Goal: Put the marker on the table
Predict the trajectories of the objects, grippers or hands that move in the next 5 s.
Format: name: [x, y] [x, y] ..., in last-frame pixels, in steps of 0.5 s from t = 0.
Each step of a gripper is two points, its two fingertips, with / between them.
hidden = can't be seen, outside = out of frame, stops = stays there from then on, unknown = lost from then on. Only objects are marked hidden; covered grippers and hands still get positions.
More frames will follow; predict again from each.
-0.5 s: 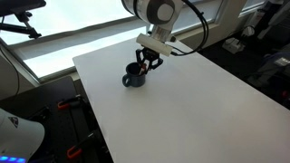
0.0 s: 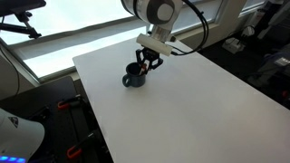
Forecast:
white marker with red cap: [140, 73] [141, 72] [141, 71] [142, 70] [140, 68] [138, 67] [138, 67] [137, 67] [136, 67] [138, 68] [139, 68]
gripper: [146, 73]/[141, 71] [146, 73]/[141, 71] [148, 71]/[143, 69] [149, 65]/[143, 64] [151, 64]/[140, 62] [152, 65]/[137, 62] [152, 65]/[136, 61] [148, 64]/[136, 62] [146, 63]/[137, 61] [144, 62]/[139, 62] [143, 62]/[140, 62]

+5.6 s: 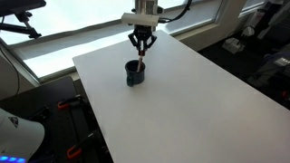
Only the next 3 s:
white marker with red cap: [140, 62] [142, 57] [150, 63] [154, 77] [155, 88] stops
gripper: [144, 55]/[140, 54] [144, 44]/[141, 44] [154, 54]/[150, 54] [160, 70]/[156, 70] [156, 81]/[153, 81] [157, 83]/[152, 83] [158, 84]/[151, 83]

